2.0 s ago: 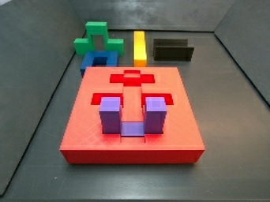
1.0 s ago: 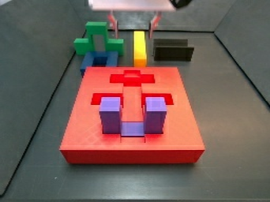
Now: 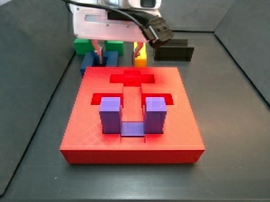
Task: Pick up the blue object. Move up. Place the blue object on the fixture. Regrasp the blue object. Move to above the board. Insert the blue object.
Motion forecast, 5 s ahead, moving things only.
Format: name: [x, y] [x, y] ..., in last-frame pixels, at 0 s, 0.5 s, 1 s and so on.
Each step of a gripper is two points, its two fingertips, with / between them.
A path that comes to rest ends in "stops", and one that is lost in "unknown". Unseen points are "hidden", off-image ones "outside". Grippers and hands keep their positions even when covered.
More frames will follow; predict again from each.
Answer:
blue U-shaped block: [100, 63] [100, 63] [100, 63] [100, 63] [100, 63] [100, 63] [100, 63] [101, 61] [105, 51] [115, 41] [130, 29]
gripper: [132, 64]/[103, 63] [128, 66]/[99, 65] [127, 69]/[98, 68] [127, 71]/[99, 70] [127, 72]/[98, 70] [118, 72]/[105, 71] [119, 73]/[106, 72] [120, 72]/[107, 71] [121, 58]/[107, 57] [128, 50]/[114, 50] [152, 31]/[137, 31]

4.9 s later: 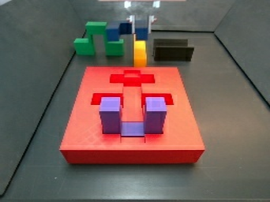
blue U-shaped block: [127, 30] [142, 26] [153, 28] [160, 30] [166, 33] [172, 36] [175, 41] stops
gripper: [149, 33]/[134, 33] [164, 24]/[149, 24] [174, 25]/[159, 25] [182, 21]/[168, 21] [188, 21]/[174, 21] [192, 32]/[179, 32] [195, 37]/[182, 37] [210, 31]/[182, 32] [212, 33]/[184, 33] [212, 33]/[184, 34] [211, 30]/[183, 32]

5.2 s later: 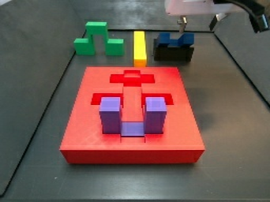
blue U-shaped block: [174, 42] [174, 42] [174, 42] [174, 42] [176, 42] [176, 41] [178, 41] [181, 28] hidden hidden hidden
gripper: [211, 29]/[182, 31] [210, 28]/[181, 30] [206, 33]/[179, 36] [202, 38]/[176, 40] [194, 39]/[182, 40] [195, 38]/[183, 39] [197, 38]/[185, 39] [199, 30]/[187, 31] outside outside outside

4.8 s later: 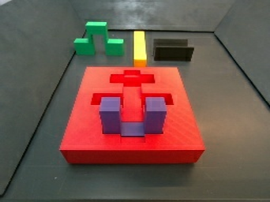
blue U-shaped block: hidden hidden hidden hidden [150, 24] [140, 45] [129, 55] [127, 59] [132, 59] stops
gripper: outside outside outside outside [182, 5]/[161, 6] [168, 30]/[148, 31] [154, 43]/[136, 44] [154, 47]/[135, 48] [158, 47]/[140, 48] [161, 47]/[143, 48] [157, 46]/[139, 47]

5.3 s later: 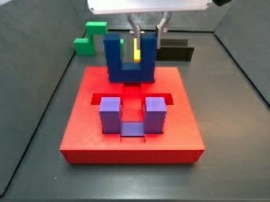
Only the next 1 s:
blue U-shaped block: [131, 59] [131, 62] [131, 65]
gripper: [157, 46]/[139, 47] [158, 47]/[140, 48] [155, 57]/[138, 57]

